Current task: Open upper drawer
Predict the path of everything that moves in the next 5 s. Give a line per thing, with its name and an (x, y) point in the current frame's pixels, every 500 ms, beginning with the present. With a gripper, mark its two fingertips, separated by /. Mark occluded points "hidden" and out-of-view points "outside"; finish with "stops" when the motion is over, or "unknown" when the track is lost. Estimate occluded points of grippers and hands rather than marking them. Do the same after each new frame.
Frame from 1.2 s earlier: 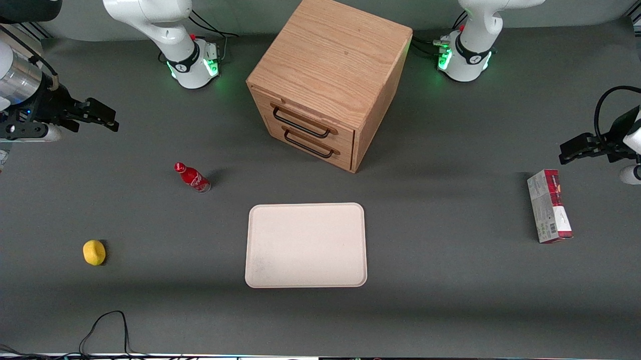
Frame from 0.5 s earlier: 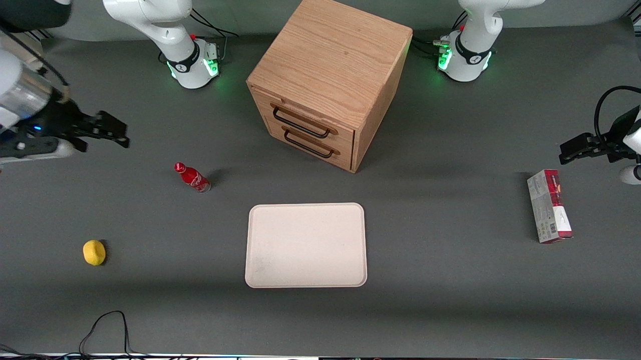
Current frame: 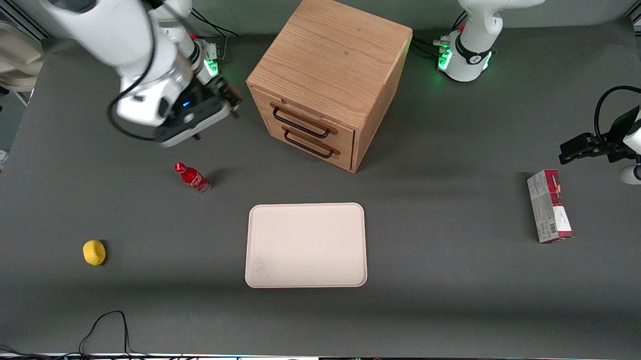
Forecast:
wooden upper drawer with black handle: (322, 87) (322, 87) (322, 87) (322, 87) (321, 90) (318, 95) (312, 105) (301, 124) (290, 143) (286, 149) (284, 152)
gripper: (198, 136)/(234, 117) (254, 125)/(276, 95) (277, 146)/(294, 117) (287, 146)/(302, 118) (286, 150)/(300, 122) (283, 157)/(296, 129) (272, 175)/(288, 147) (251, 204)/(268, 176) (240, 218)/(259, 190) (226, 229)/(247, 202) (168, 244)/(199, 218)

